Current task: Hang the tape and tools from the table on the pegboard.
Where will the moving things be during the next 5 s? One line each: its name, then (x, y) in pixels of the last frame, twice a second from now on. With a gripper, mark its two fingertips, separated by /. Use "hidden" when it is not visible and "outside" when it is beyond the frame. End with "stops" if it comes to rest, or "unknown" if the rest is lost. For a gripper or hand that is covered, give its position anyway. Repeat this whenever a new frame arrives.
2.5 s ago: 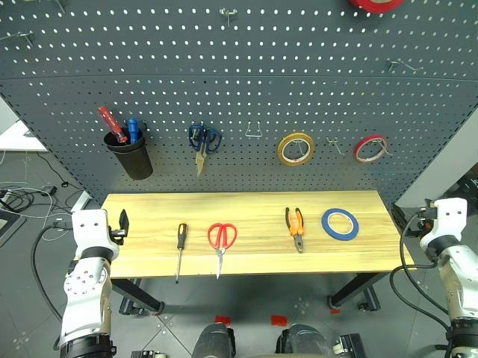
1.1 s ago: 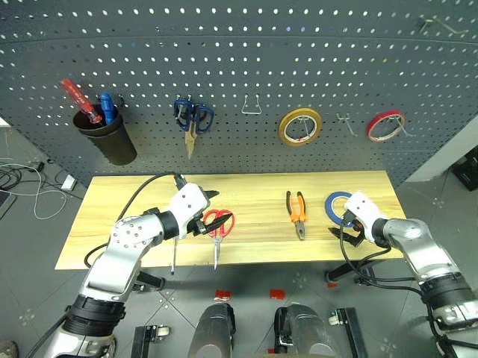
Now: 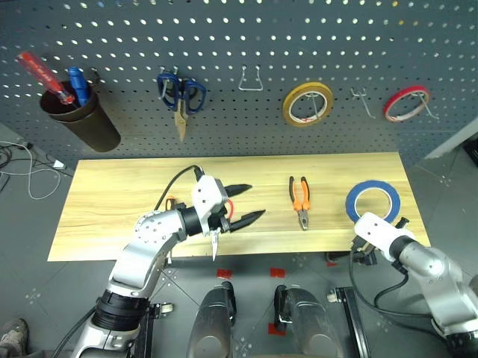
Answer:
blue tape roll: (373, 203) (367, 131) (355, 115) (353, 113) (350, 113) (345, 111) (359, 116) (358, 114) stops
orange-handled pliers: (300, 202) (300, 202) (297, 200) (296, 199) (295, 199) (278, 160) (238, 22) (233, 20) (244, 42) (253, 66) (253, 67)
left gripper: (252, 186)/(266, 210) (249, 172)/(264, 195) (218, 196)/(231, 219) (207, 203)/(218, 227) (207, 201)/(217, 225) (188, 186)/(205, 204) (161, 128)/(189, 142) (184, 128)/(211, 144) (184, 138)/(213, 151) (182, 180)/(215, 188) (191, 223)/(219, 224)
right gripper: (358, 230)/(377, 219) (351, 150)/(359, 149) (304, 184)/(323, 179) (290, 202)/(313, 198) (291, 206)/(304, 205) (274, 169)/(283, 166) (232, 43)/(243, 40) (228, 42)/(239, 40) (232, 65)/(267, 53) (235, 132)/(269, 119) (232, 202)/(254, 179)

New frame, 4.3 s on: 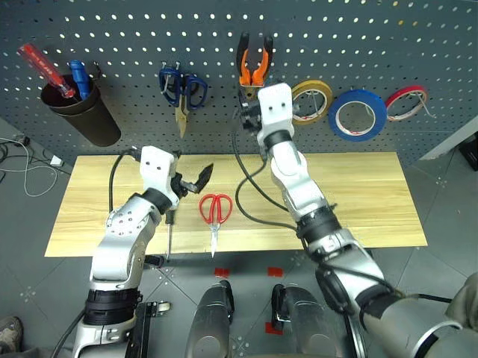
red-handled scissors: (215, 217) (215, 216) (220, 217) (223, 218) (207, 198) (192, 177) (185, 145) (178, 114) (176, 106) stops
black and orange screwdriver: (170, 221) (170, 221) (170, 221) (169, 222) (168, 222) (168, 222) hidden hidden hidden (167, 223) (156, 199)
left gripper: (180, 151)/(213, 163) (184, 222)/(219, 225) (201, 223)/(219, 224) (213, 225)/(218, 225) (197, 207)/(202, 206) (180, 190)/(190, 190) (170, 171)/(192, 171) (159, 151)/(194, 152) (164, 186)/(191, 187) (164, 209)/(175, 209) (153, 188)/(161, 187)
right gripper: (239, 91)/(279, 84) (229, 194)/(252, 173) (238, 214)/(257, 189) (246, 230)/(262, 201) (253, 224)/(269, 192) (256, 210)/(274, 177) (257, 194)/(279, 161) (258, 178)/(284, 146) (245, 194)/(268, 164) (226, 203)/(248, 173) (223, 204)/(245, 171)

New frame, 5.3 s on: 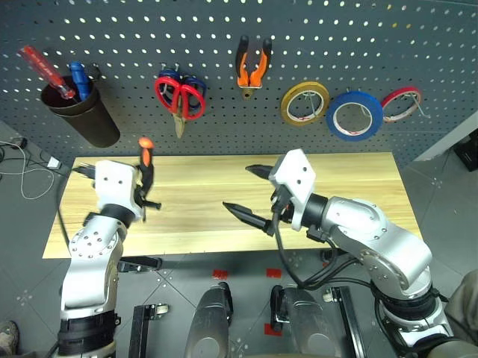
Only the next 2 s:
orange-handled pliers: (252, 67) (259, 70) (259, 72) (259, 74) (259, 77)
red-handled scissors: (180, 104) (187, 104) (188, 107) stops
black and orange screwdriver: (146, 175) (36, 26) (51, 41) (78, 72) (90, 85)
left gripper: (142, 163)/(151, 162) (22, 9)/(35, 7) (41, 38)/(71, 38) (71, 84)/(123, 85) (96, 128)/(151, 131)
right gripper: (222, 202)/(245, 168) (220, 186)/(245, 148) (226, 189)/(250, 155) (232, 194)/(254, 162) (240, 202)/(263, 172)

